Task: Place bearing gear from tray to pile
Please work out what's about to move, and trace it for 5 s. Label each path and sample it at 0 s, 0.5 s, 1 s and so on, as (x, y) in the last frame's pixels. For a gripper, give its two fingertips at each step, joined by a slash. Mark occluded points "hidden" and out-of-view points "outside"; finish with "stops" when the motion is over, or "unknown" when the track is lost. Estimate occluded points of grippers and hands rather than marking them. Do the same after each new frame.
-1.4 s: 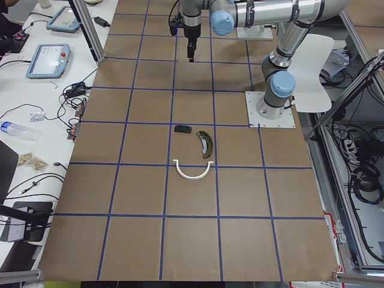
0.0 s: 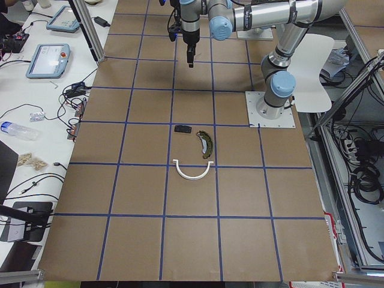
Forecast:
robot's left gripper: (192, 68)/(194, 57) (193, 71)/(195, 60) (191, 73)/(193, 62) (186, 75)/(188, 64) (182, 69)/(185, 59) (182, 66)/(185, 56) (182, 70)/(185, 61) (182, 73)/(185, 64) (183, 74)/(186, 67) (184, 74)/(186, 68) (183, 71)/(184, 69)
robot's right gripper: (182, 30)/(182, 28) (186, 58)/(187, 56) (187, 66)/(188, 63) (180, 41)/(180, 33) (179, 7)/outside outside outside outside outside outside outside

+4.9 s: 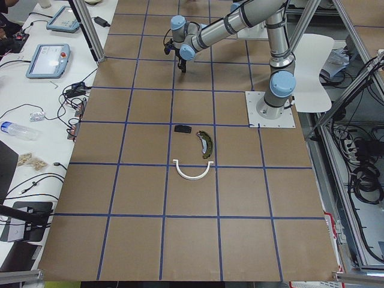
small black bearing gear: (184, 70) (178, 80) (172, 91) (169, 103) (176, 124) (182, 139) (185, 140) stops
small black bearing gear: hidden hidden hidden (180, 9) (184, 35) (187, 56) (186, 63) (185, 68) hidden hidden hidden
robot's left gripper: (184, 72)/(185, 70) (177, 69)/(178, 66) (168, 82)/(169, 79) (171, 105)/(171, 102) (182, 134)/(183, 130) (185, 141)/(186, 138) (184, 143)/(187, 132) (175, 122)/(178, 109) (174, 89)/(176, 77) (181, 70)/(183, 59) (186, 68)/(188, 57)
robot's right gripper: outside outside outside (182, 10)/(180, 8) (186, 39)/(185, 37) (190, 61)/(190, 59) (187, 65)/(187, 60) (182, 37)/(180, 29) (182, 3)/outside outside outside

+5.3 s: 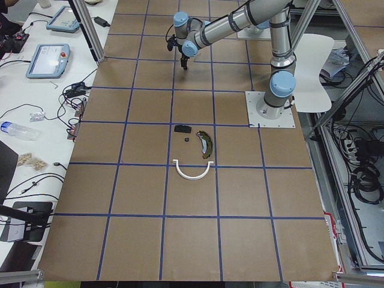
small black bearing gear: (185, 68) (185, 68) (185, 68) (182, 69) (178, 85) (173, 108) (172, 125) (177, 135) (182, 142) (184, 144) (187, 145)
robot's left gripper: (186, 70)/(189, 60) (186, 71)/(188, 63) (186, 71)/(188, 66) (185, 71)/(186, 68) (172, 79)/(172, 76) (168, 106)/(169, 103) (180, 131)/(181, 127) (184, 141)/(184, 137) (186, 143)/(187, 139) (190, 144)/(191, 140) (189, 146)/(191, 141)

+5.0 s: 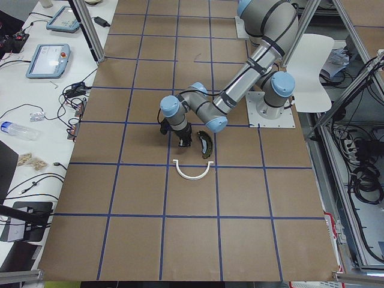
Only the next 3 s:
robot's left gripper: (189, 146)/(191, 141) (186, 148)/(190, 137) (175, 133)/(178, 119) (168, 88)/(170, 74) (174, 55)/(179, 43) (179, 50)/(184, 38) (181, 50)/(186, 38)

